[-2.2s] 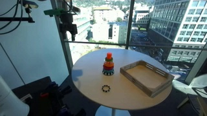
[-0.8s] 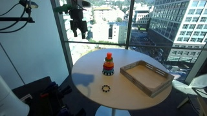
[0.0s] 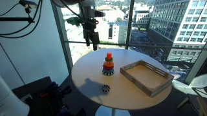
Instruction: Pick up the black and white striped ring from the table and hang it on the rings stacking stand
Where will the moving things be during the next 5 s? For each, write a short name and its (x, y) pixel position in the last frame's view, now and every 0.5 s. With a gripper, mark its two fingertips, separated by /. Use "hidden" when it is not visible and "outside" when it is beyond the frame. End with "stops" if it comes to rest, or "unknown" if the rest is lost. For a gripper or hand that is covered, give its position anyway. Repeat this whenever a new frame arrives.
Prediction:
gripper: (95, 50)/(88, 46) (97, 57)/(91, 52) (97, 57)/(91, 52) (100, 65)/(95, 58) (103, 75)/(100, 67) (105, 84)/(102, 75) (107, 90)/(105, 81) (107, 92)/(106, 83) stops

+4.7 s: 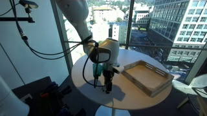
black and white striped ring: (106, 88) (106, 89) (107, 87) (108, 83) (109, 73) (109, 63) (108, 55) (108, 52) (108, 52) stops
gripper: (107, 93)/(106, 85) (107, 93)/(106, 86) (107, 92)/(106, 86) (109, 87)/(108, 81) (111, 77)/(110, 71) (111, 66)/(110, 61) (110, 58)/(108, 53) (110, 53)/(108, 49) (109, 54)/(107, 50) (110, 55)/(108, 51) (109, 55)/(108, 51)

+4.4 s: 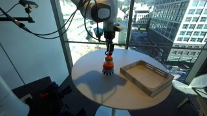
gripper: (110, 55)/(108, 51) (109, 55)/(107, 51) (110, 55)/(108, 51) (110, 55)/(108, 52) (110, 56)/(109, 52) (111, 55)/(108, 51) (111, 55)/(108, 51) (112, 55)/(110, 51) (114, 56)/(112, 51) (114, 57)/(112, 52) (113, 58)/(112, 53)

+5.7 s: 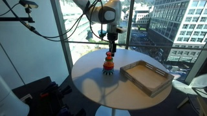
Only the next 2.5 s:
black and white striped ring: (109, 53) (109, 58) stops
gripper: (112, 56)/(110, 52) (111, 57)/(109, 52) (111, 57)/(109, 52) (109, 55)/(106, 51) (103, 54)/(100, 51) (97, 51)/(93, 48)

